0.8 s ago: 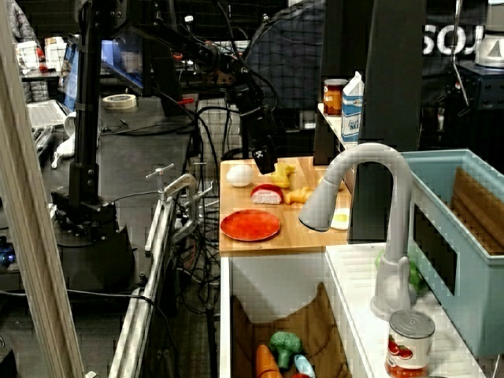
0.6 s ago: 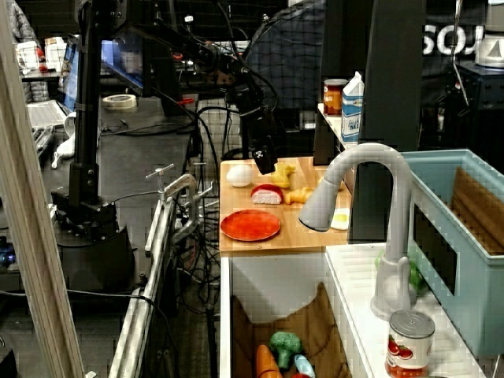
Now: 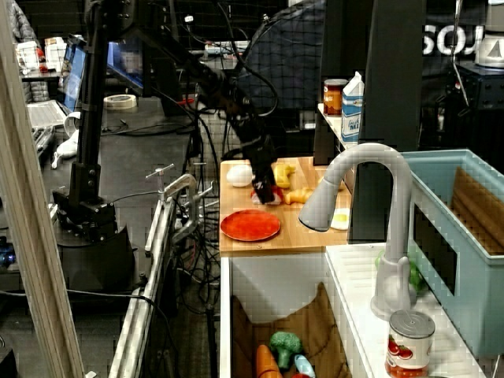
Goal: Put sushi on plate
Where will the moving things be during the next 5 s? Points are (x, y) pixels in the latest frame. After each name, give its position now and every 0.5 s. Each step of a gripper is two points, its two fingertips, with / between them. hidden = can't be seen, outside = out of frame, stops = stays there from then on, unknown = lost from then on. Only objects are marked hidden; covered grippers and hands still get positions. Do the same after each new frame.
red and white toy sushi: (267, 195) (268, 194) (271, 193) (278, 176) (272, 159) (244, 173) (227, 198) (230, 212) (238, 217) (242, 219) (243, 218)
black robot gripper: (267, 202)/(272, 187) (266, 203)/(271, 189) (268, 200)/(272, 188) (274, 182)/(279, 171) (265, 164)/(273, 154) (236, 179)/(245, 169) (218, 206)/(227, 194) (222, 217)/(231, 205) (232, 217)/(242, 206) (235, 217)/(246, 206) (235, 217)/(246, 206)

